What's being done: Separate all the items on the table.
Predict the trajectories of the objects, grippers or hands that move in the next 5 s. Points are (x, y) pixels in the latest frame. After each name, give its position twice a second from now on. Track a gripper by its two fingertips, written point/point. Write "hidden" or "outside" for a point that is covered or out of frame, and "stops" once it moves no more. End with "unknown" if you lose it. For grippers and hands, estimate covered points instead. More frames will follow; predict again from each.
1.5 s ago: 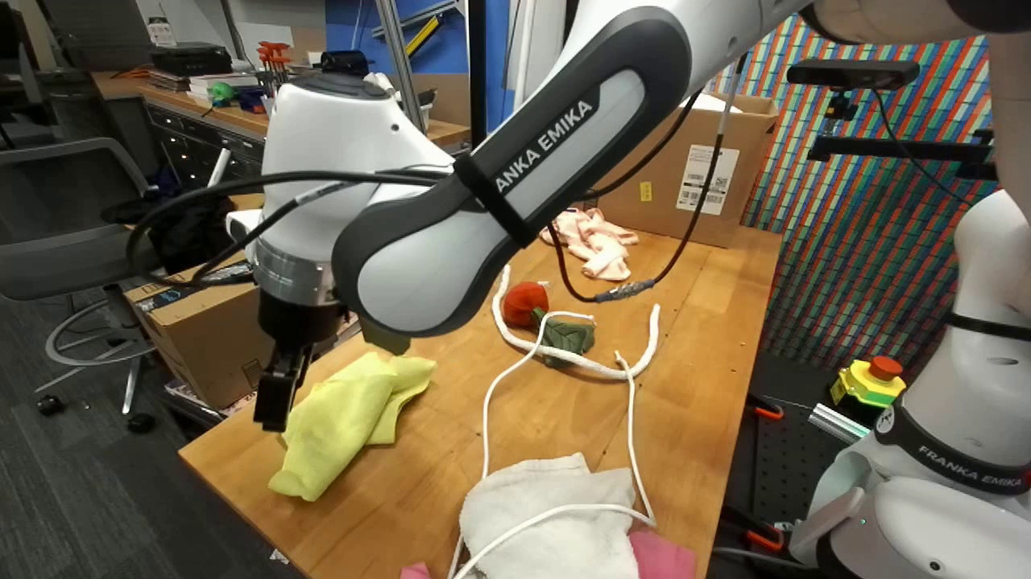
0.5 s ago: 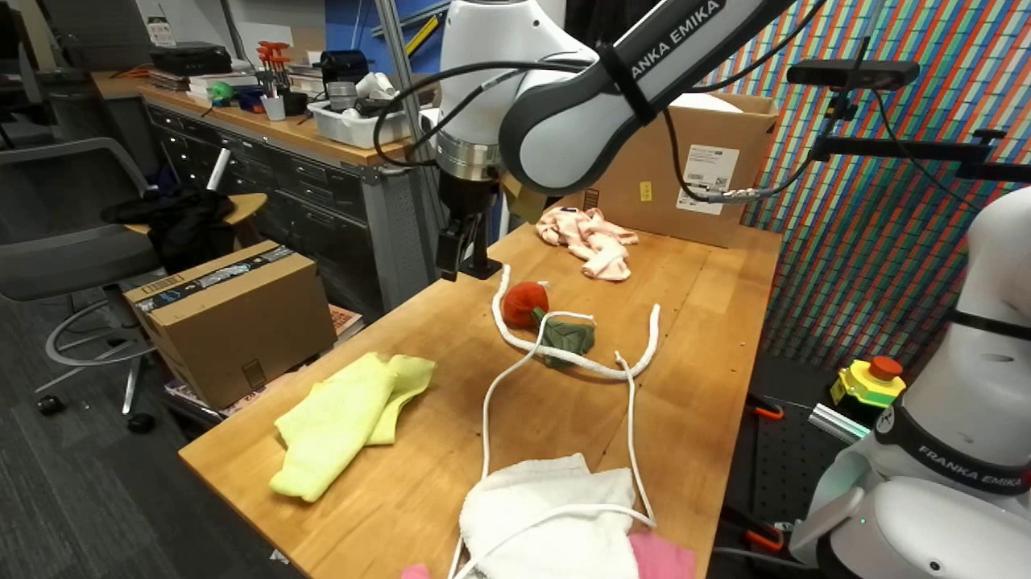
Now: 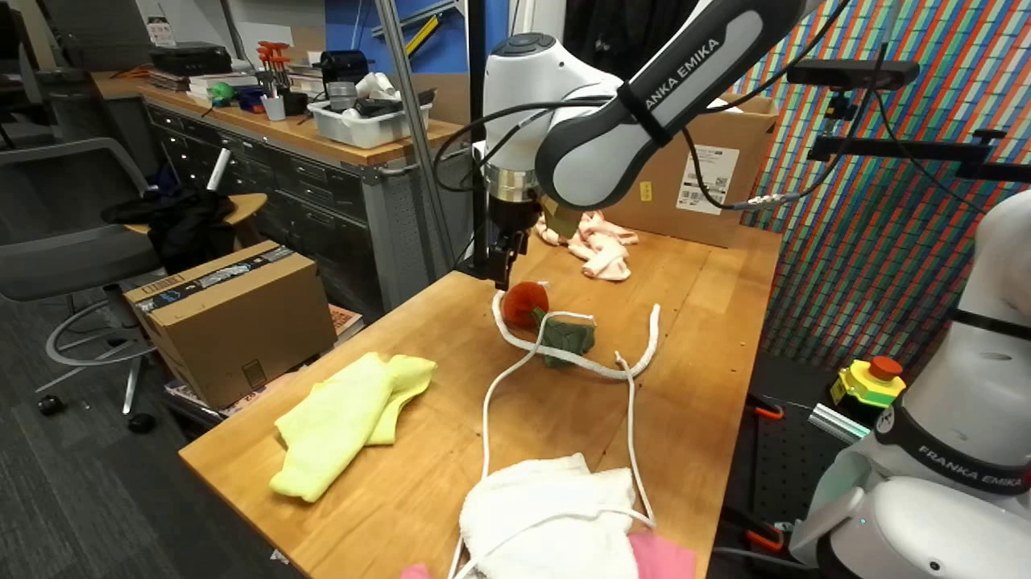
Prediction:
red plush radish with green leaves: (546, 323) (546, 323) (546, 323) (546, 323) (543, 315) (545, 314) (545, 310) (542, 300) (539, 259) (557, 208) (591, 180)
gripper: (519, 252)/(503, 287) (544, 262)/(524, 296) (550, 286)/(527, 318) (542, 300)/(521, 330) (537, 291)/(516, 320) (540, 290)/(522, 321) (539, 294)/(526, 317) (530, 292)/(525, 299) (525, 248)/(520, 253) (541, 191)/(536, 195) (578, 160)/(572, 165)

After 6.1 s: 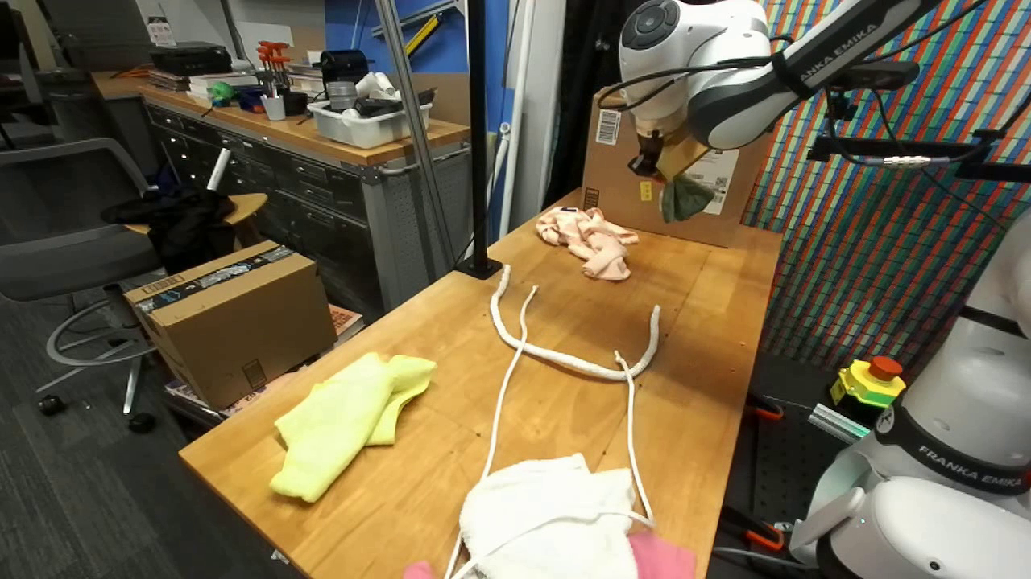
red plush radish with green leaves: (677, 183) (699, 182) (715, 175) (713, 215) (710, 254) stops
gripper: (667, 165)/(660, 171) (704, 169)/(696, 174) (729, 148)/(705, 164) (735, 144)/(695, 171) (681, 167)/(642, 194) (627, 200)/(593, 231) (606, 253)/(581, 290) (610, 310)/(605, 351) (606, 333)/(617, 376) (581, 343)/(589, 386) (568, 345)/(571, 387)

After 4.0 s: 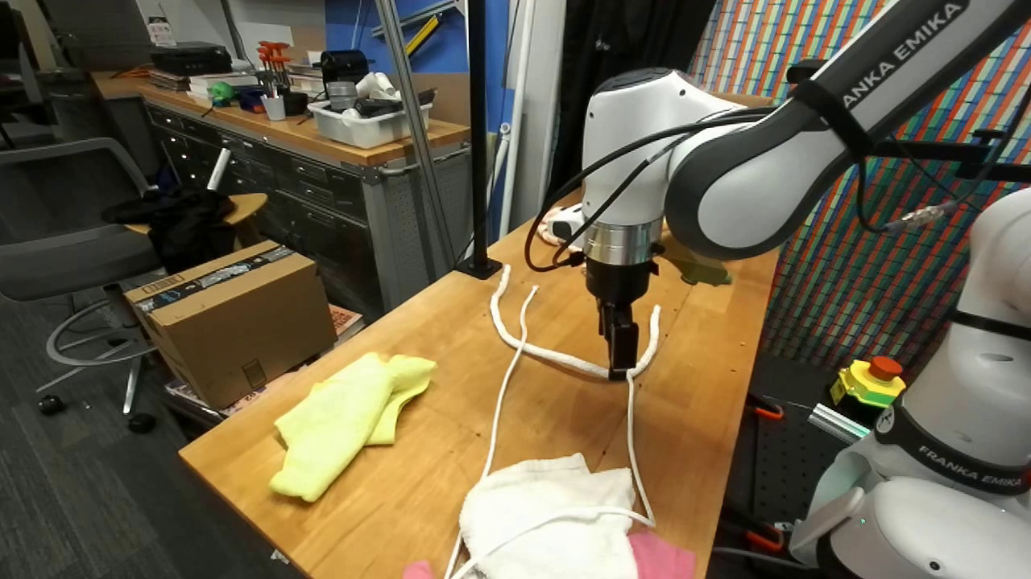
thick white rope: (569, 341) (569, 341) (569, 341) (569, 341) (569, 341) (569, 340) (570, 339) (573, 336) (549, 278) (528, 214) (520, 169)
thin white cord: (546, 449) (546, 449) (546, 449) (546, 449) (546, 449) (546, 449) (546, 449) (546, 449) (531, 445) (521, 445) (520, 447)
gripper: (606, 333)/(617, 376) (581, 343)/(589, 386) (568, 345)/(571, 387) (559, 336)/(557, 375) (563, 339)/(556, 374) (566, 344)/(557, 377) (557, 351)/(553, 366) (554, 352)/(553, 356) (533, 259)/(531, 262) (525, 147)/(522, 149) (528, 102)/(524, 103)

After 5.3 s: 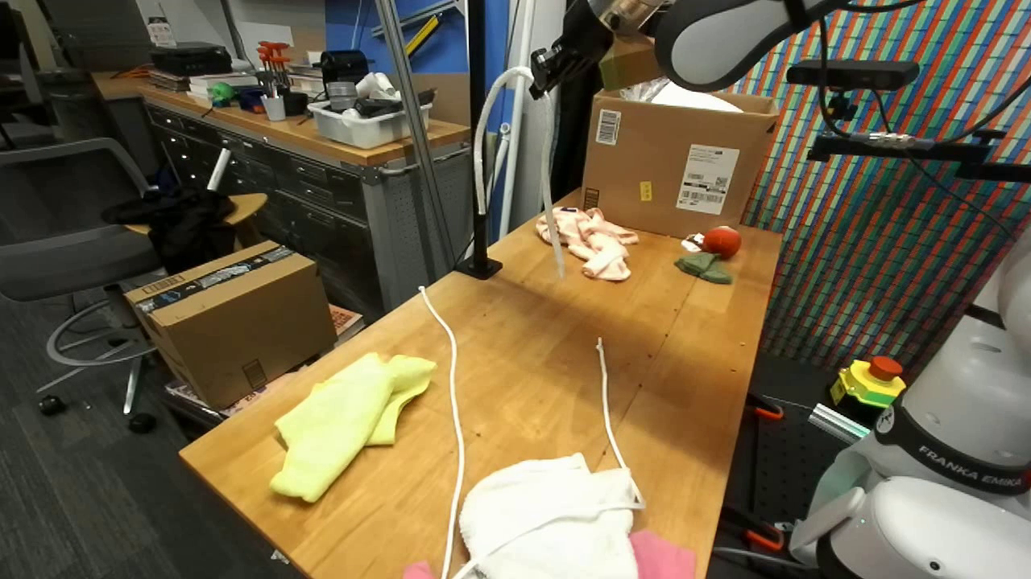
thick white rope: (517, 154) (526, 192) (534, 230) (546, 259) (565, 269) (597, 296) (616, 312) (623, 319) stops
gripper: (537, 92)/(533, 93) (544, 97)/(540, 98) (524, 177)/(520, 179) (541, 219)/(538, 222) (567, 230)/(563, 233) (591, 262)/(588, 265) (609, 289)/(607, 293) (621, 290)/(620, 294) (624, 278)/(618, 301) (609, 269)/(597, 304) (576, 289)/(570, 329)

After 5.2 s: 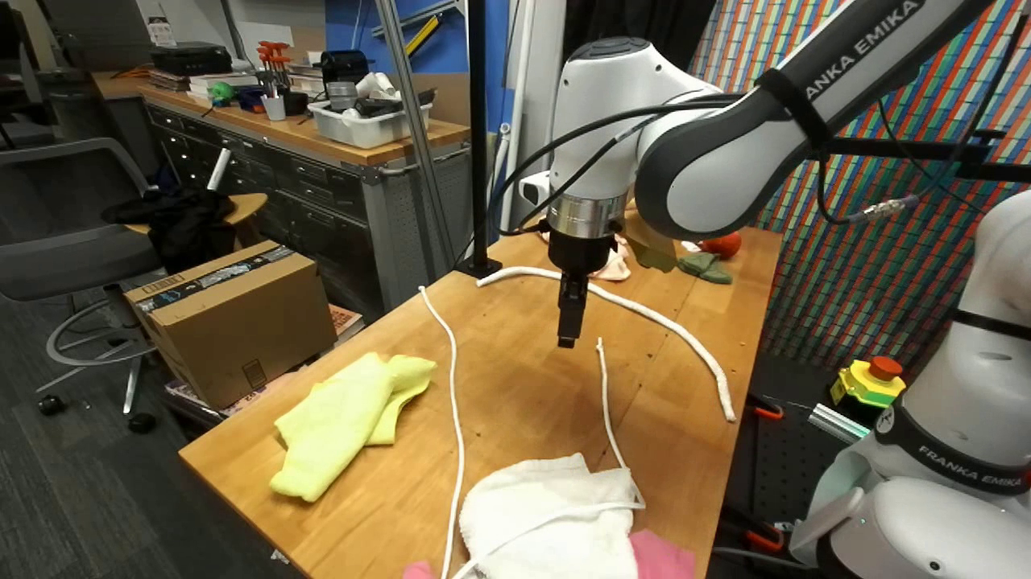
gripper: (568, 302)/(566, 344) (568, 341)/(578, 389) (567, 381)/(588, 434) (578, 432)/(613, 497) (611, 487)/(670, 568) (607, 506)/outside (590, 519)/outside (586, 538)/outside (569, 539)/outside (579, 561)/outside outside

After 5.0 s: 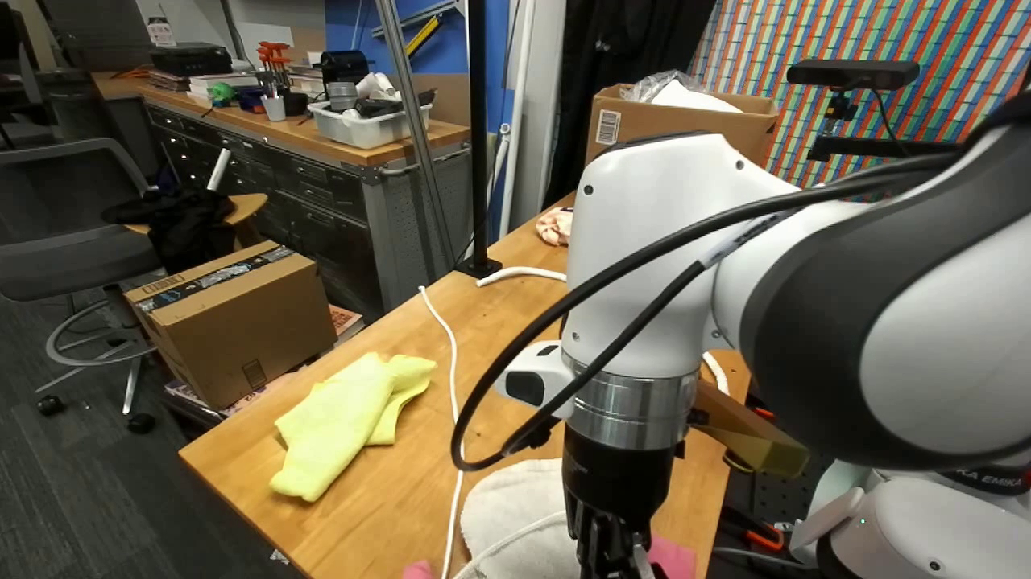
thin white cord: (520, 449) (512, 452) (504, 455) (491, 450) (475, 437) (465, 406) (472, 394) (483, 376) (499, 357) (517, 340) (535, 323)
white towel: (548, 531) (526, 529) (505, 528) (475, 488) (440, 423) (449, 358) (466, 339) (511, 323) (561, 299) (591, 263) (620, 227)
gripper: outside outside (511, 512)/(513, 518) (468, 414)/(469, 418) (456, 345)/(456, 349) (464, 289)/(463, 292) (480, 267)/(479, 269) (523, 274)/(523, 276) (583, 235)/(584, 236) (608, 226)/(609, 227) (645, 155)/(647, 156)

